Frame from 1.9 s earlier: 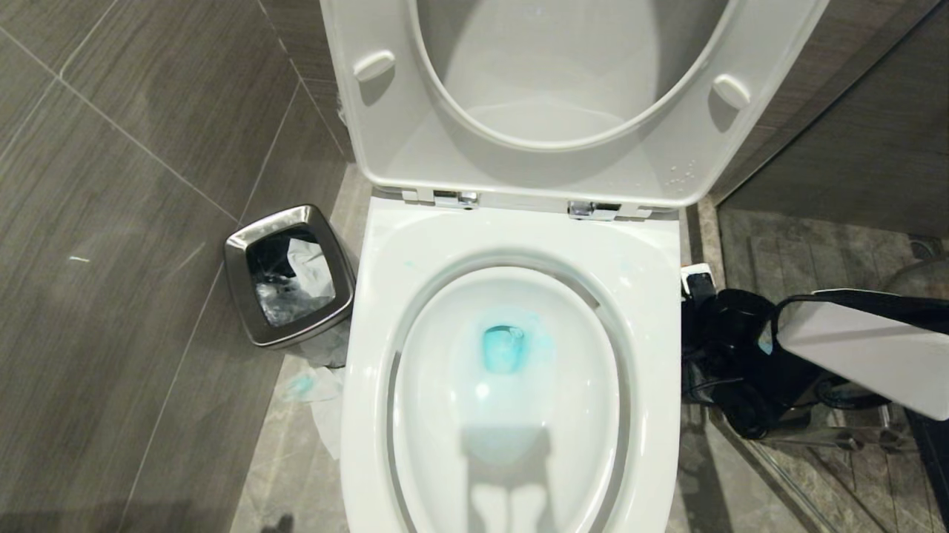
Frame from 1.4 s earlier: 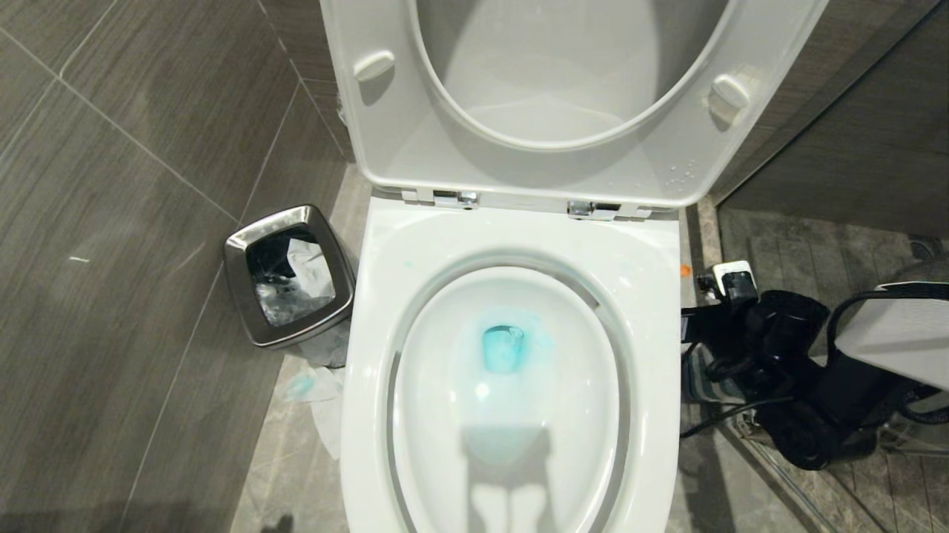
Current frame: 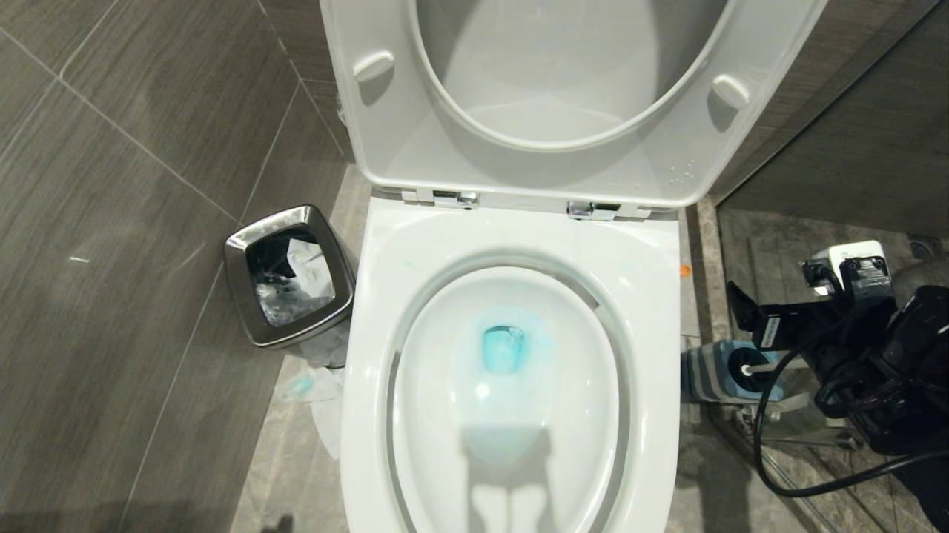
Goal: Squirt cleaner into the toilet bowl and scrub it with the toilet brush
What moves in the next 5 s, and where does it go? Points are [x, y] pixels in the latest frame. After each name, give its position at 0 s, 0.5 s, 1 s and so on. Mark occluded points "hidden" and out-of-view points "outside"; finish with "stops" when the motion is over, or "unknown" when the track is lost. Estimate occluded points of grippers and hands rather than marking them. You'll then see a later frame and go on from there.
robot's right gripper: [766, 292] [799, 298] [826, 295] [886, 267] [894, 256] [880, 287] [810, 352] [774, 425] [823, 514] [859, 523] [855, 527]

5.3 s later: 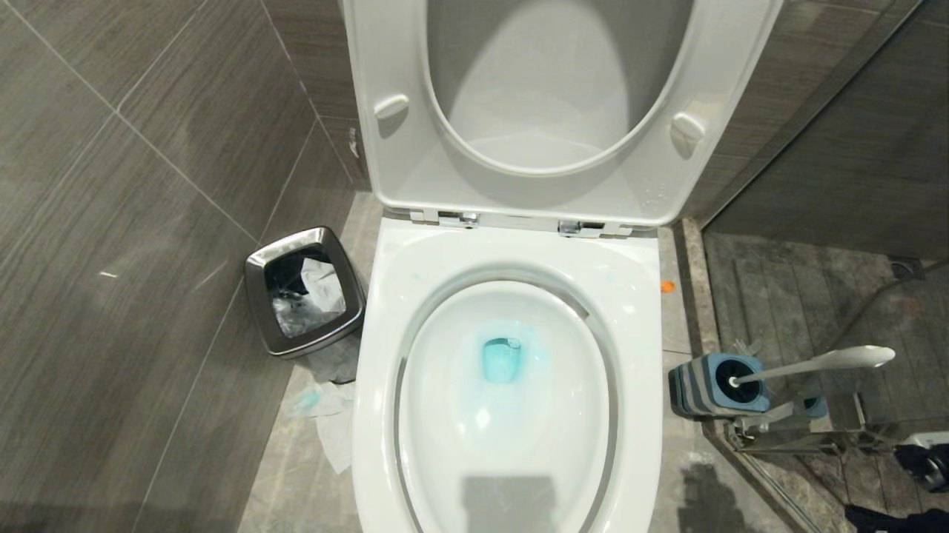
white toilet brush with black bristles: [801, 370] [801, 370] [801, 370] [801, 370] [801, 370] [800, 369] [797, 367] [795, 365] [793, 362] [793, 358] [796, 351]
robot's right gripper: [853, 523] [841, 483] [821, 458] [819, 455] [810, 423] [807, 405] [810, 382] [799, 365] [796, 356] [797, 353] [804, 341]

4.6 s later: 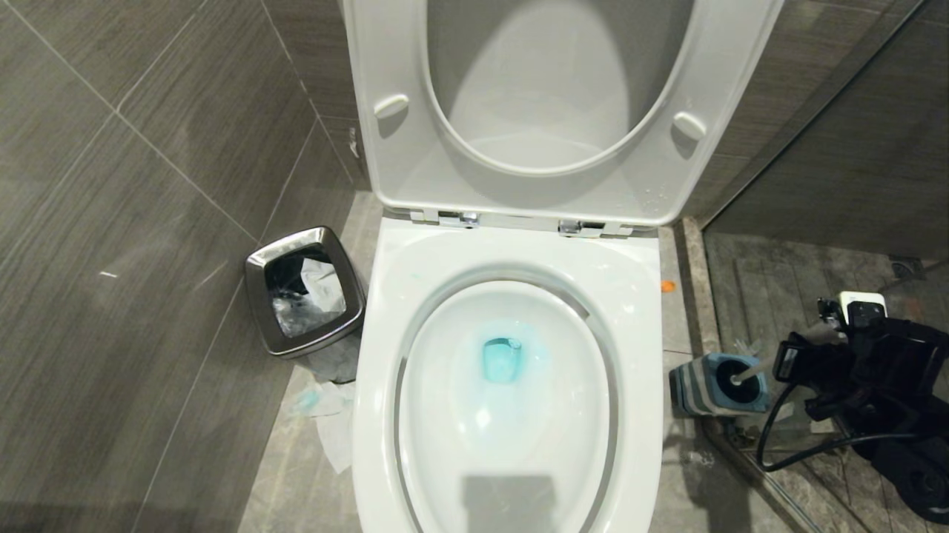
white toilet brush with black bristles: [793, 357] [796, 350] [805, 341] [818, 321] [826, 286] [833, 251] [836, 205] [832, 167] [816, 163] [766, 172] [716, 166]
robot's right gripper: [798, 350] [806, 340] [820, 336] [847, 311] [880, 275] [877, 231] [912, 136] [948, 73] outside outside [833, 71]

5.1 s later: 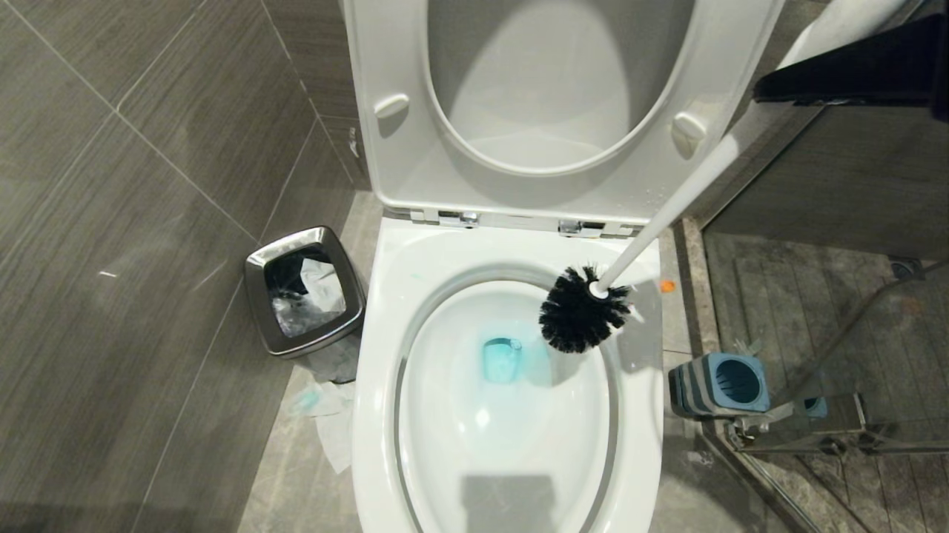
white toilet brush with black bristles: [709, 166] [602, 184] [559, 233] [532, 253] [506, 253] [483, 273] [482, 275] [483, 271] [484, 284] [506, 312] [519, 316]
robot's right gripper: [805, 77] [628, 140] [570, 218] [536, 231] [513, 225] [481, 253] [488, 250] [491, 247] [490, 261] [512, 292] [525, 289]

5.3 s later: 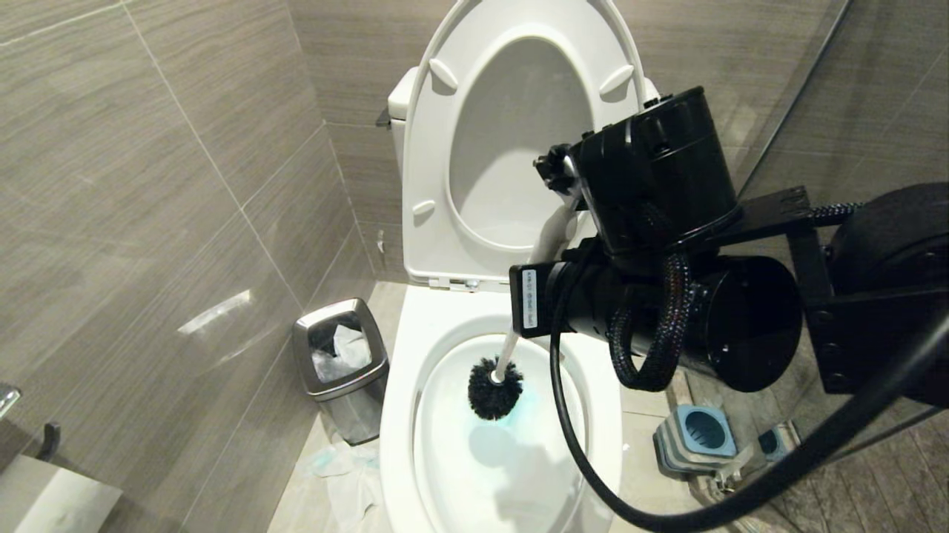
white toilet brush with black bristles: [523, 315] [518, 314] [507, 314] [495, 328] [487, 365] [478, 402] [540, 405] [555, 375] [544, 360] stops
robot's right gripper: [532, 287] [534, 276] [511, 276] [493, 272] [460, 291] [471, 371] [583, 420] [635, 322] [599, 324] [592, 391] [611, 412]

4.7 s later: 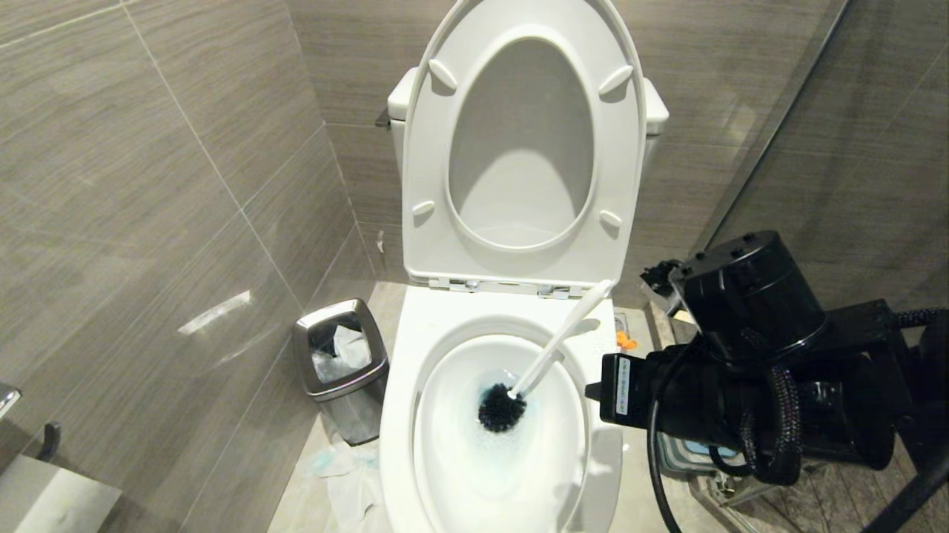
robot's right gripper: [597, 397] [614, 420] [607, 384] [615, 373] [607, 348] [575, 328] [570, 326] [566, 309] [560, 306] stops

